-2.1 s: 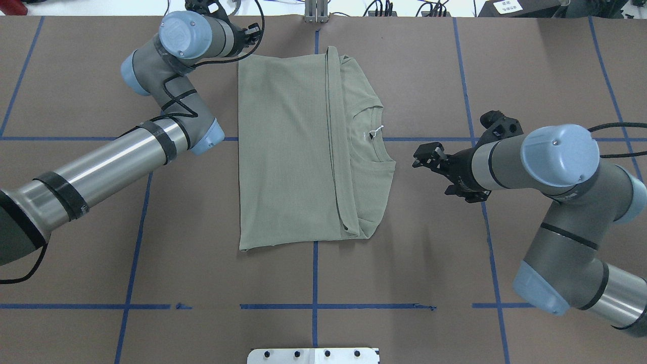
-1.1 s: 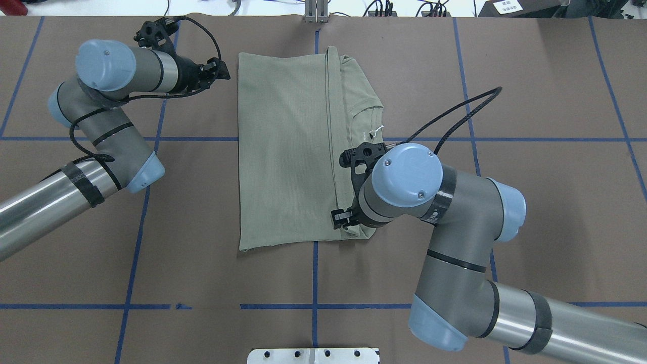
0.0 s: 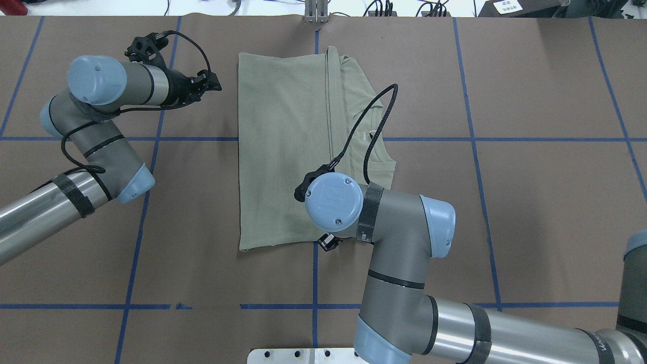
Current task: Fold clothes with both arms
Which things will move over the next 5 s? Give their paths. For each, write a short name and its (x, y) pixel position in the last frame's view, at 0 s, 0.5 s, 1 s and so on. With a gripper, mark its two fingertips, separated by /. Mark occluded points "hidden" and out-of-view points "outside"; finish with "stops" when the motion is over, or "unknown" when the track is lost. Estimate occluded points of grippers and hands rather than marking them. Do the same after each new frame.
robot's left gripper: (200, 97)/(220, 87) (201, 100)/(220, 90) (202, 100)/(221, 90) (206, 101)/(225, 90) (209, 101)/(228, 89) stops
robot's right gripper: (343, 237)/(361, 221) (347, 233)/(355, 225) (361, 228)/(362, 227) (392, 235)/(393, 234) (391, 241)/(407, 229) (384, 221)/(418, 199) (367, 192)/(399, 173) (371, 182)/(401, 163) (398, 170)/(427, 149) (376, 155)/(407, 135) (344, 139)/(375, 122)

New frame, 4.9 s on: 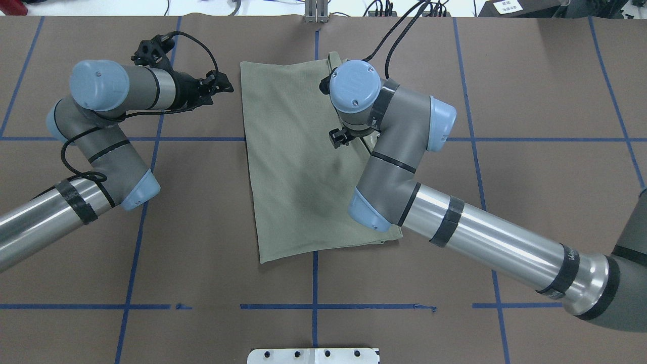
robot's right gripper: (348, 142)/(379, 124) (347, 135)/(378, 118) (378, 121)/(408, 102) (375, 108)/(406, 91) (345, 107)/(376, 91) (349, 110)/(379, 94) (388, 91)/(418, 74) (380, 101)/(412, 87) (373, 146)/(409, 143) (358, 192)/(393, 204) (363, 212)/(396, 228)

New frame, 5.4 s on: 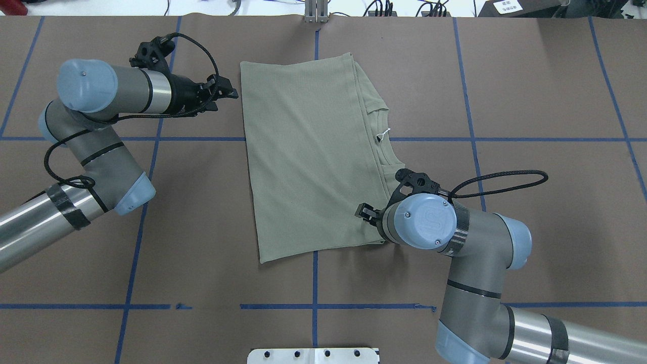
robot's left gripper: (218, 106)/(237, 94) (217, 106)/(236, 95) (217, 106)/(236, 94) (216, 106)/(235, 94) (217, 118)/(235, 104) (234, 184)/(254, 169) (239, 235)/(262, 223) (234, 252)/(258, 241) (240, 261)/(260, 251) (241, 263)/(258, 255) (250, 262)/(253, 260)
robot's right gripper: (367, 218)/(399, 233) (370, 221)/(395, 233) (375, 225)/(386, 230) (376, 227)/(379, 228) (368, 237)/(371, 238) (366, 243)/(369, 245) stops

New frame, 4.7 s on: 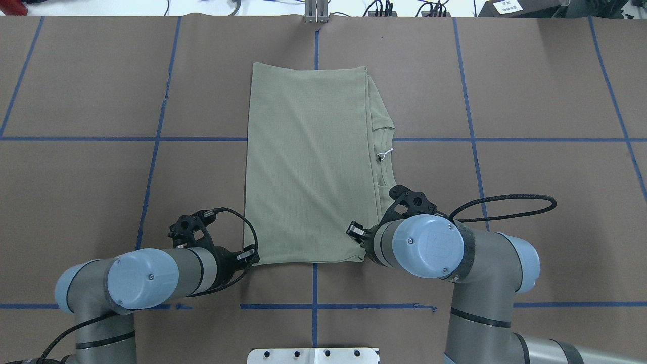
olive green shirt: (317, 168) (317, 168) (319, 165) (321, 162) (322, 158) (322, 154) stops
robot's left gripper: (243, 263)/(257, 257) (253, 260)/(254, 260) (255, 262)/(256, 261) (262, 232)/(263, 231) (254, 150)/(255, 150) (253, 115)/(254, 115) (257, 102)/(258, 101) (230, 75)/(244, 68) (202, 90)/(219, 86) (126, 87)/(143, 92) (16, 55)/(37, 64)
robot's right gripper: (364, 243)/(367, 245) (364, 243)/(367, 245) (368, 256)/(371, 258) (374, 220)/(376, 223) (365, 147)/(367, 150) (358, 115)/(359, 118) (356, 112)/(358, 115) (377, 79)/(394, 97) (421, 67)/(450, 85) (518, 85)/(551, 88) (581, 97)/(615, 94)

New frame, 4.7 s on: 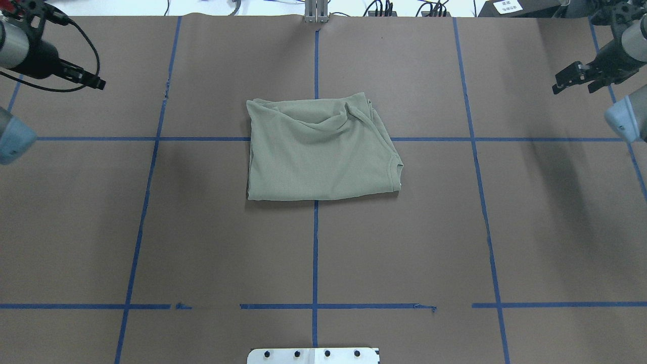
robot's left gripper: (85, 77)/(103, 85) outside outside outside outside outside stops
robot's right gripper: (553, 91)/(586, 90) (604, 98)/(638, 96) (639, 111)/outside (645, 123)/outside outside outside stops

